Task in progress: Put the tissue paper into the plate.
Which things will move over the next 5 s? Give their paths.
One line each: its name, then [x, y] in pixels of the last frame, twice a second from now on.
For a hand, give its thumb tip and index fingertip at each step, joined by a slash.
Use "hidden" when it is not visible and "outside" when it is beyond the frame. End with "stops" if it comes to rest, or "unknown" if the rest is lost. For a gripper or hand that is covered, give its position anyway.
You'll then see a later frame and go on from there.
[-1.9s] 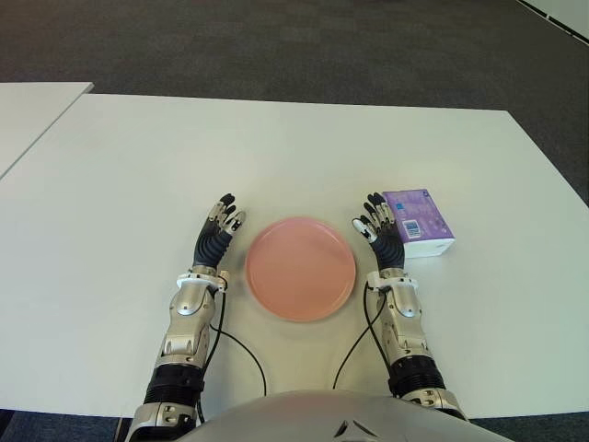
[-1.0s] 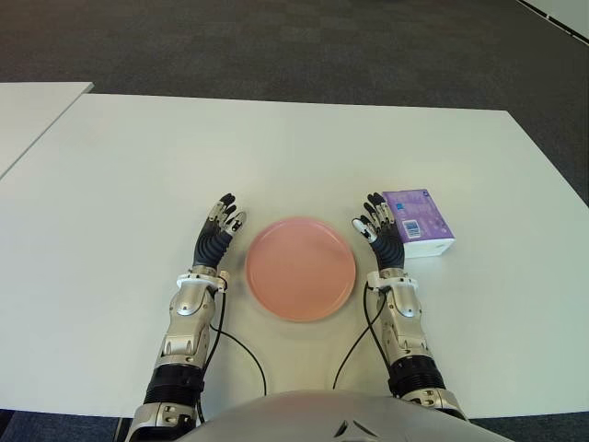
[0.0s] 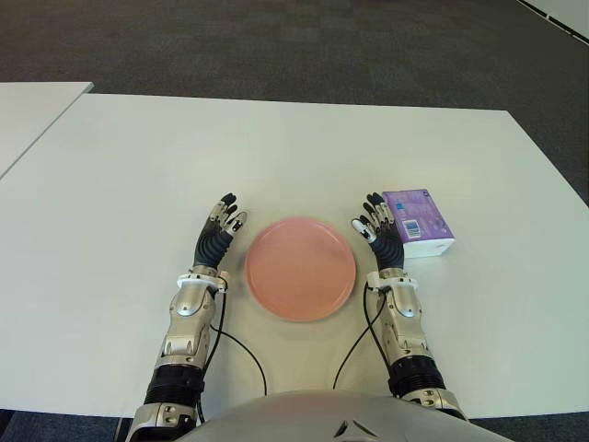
right robot hand: [352, 220]/[374, 193] [352, 220]/[373, 193] [351, 220]/[372, 192] [369, 202]/[387, 163] [394, 183]/[410, 122] [421, 167]/[441, 94] [426, 174]/[436, 109] [424, 198]/[424, 145] [422, 227]/[416, 181] [423, 240]/[409, 193] [424, 254]/[402, 206]

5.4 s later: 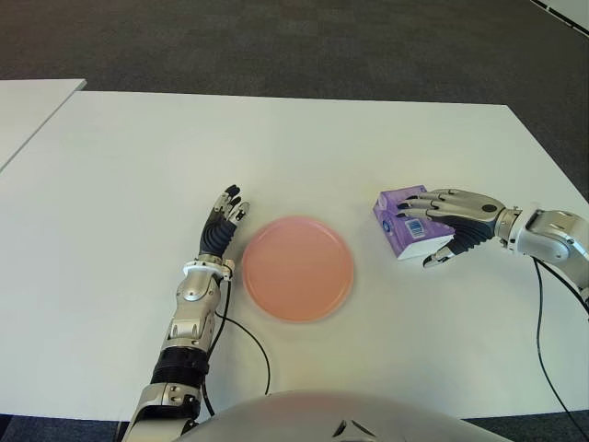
purple tissue pack: [416, 222] [415, 216] [416, 210] stops
right robot hand: [424, 265]/[397, 215] [419, 260]/[396, 211] [415, 254]/[397, 205] [416, 242]/[401, 194] [418, 228]/[408, 176] [419, 223]/[412, 170] [419, 221]/[413, 168] [416, 226]/[410, 176] [412, 229]/[405, 182] [409, 229]/[403, 183] [407, 231]/[400, 186]

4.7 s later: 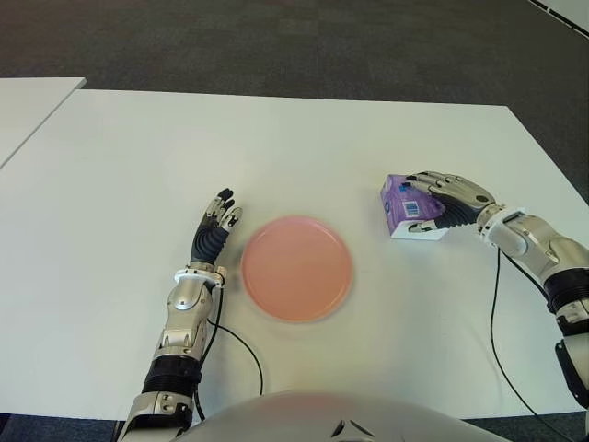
purple tissue pack: [415, 207] [415, 207] [414, 207] [412, 207] [408, 208] [406, 209] [406, 209] [405, 208] [403, 207] [400, 208] [394, 209]
right robot hand: [409, 229]/[402, 184] [407, 231]/[399, 186] [405, 232]/[398, 186] [398, 234]/[395, 188] [394, 239]/[390, 191] [393, 242]/[388, 192] [393, 242]/[388, 192] [391, 241]/[388, 191] [384, 236]/[389, 190] [380, 234]/[390, 190] [372, 234]/[385, 191]

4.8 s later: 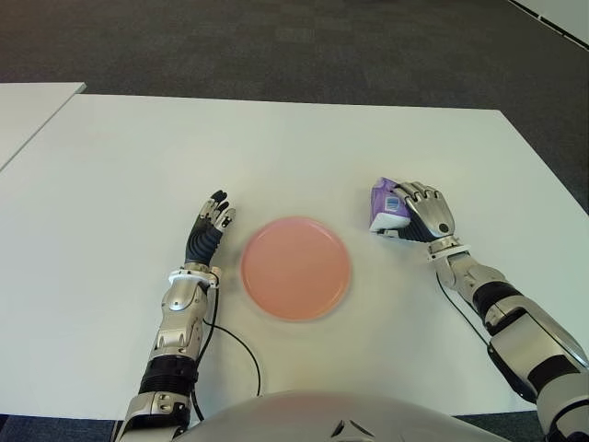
purple tissue pack: [399, 208] [386, 211] [380, 200] [386, 166] [381, 152] [351, 185] [321, 219] [312, 247] stops
right robot hand: [377, 233]/[390, 190] [364, 237]/[376, 193] [359, 226]/[371, 183] [363, 194]/[380, 148] [356, 184]/[376, 133] [331, 219]/[340, 168] [306, 255]/[305, 203] [304, 282]/[293, 230] [302, 285]/[291, 234] [303, 281]/[292, 233] [303, 279]/[293, 233]

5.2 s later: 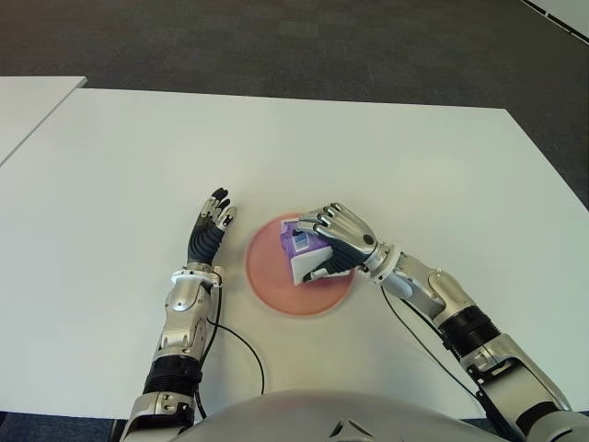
right robot hand: [303, 280]/[293, 233] [308, 292]/[280, 234] [308, 296]/[278, 236] [310, 296]/[279, 236] [323, 274]/[295, 212] [350, 201]/[343, 125] [402, 132]/[406, 69] [438, 137]/[456, 78] [405, 170]/[423, 127] [397, 179]/[417, 140] [366, 202]/[383, 177]

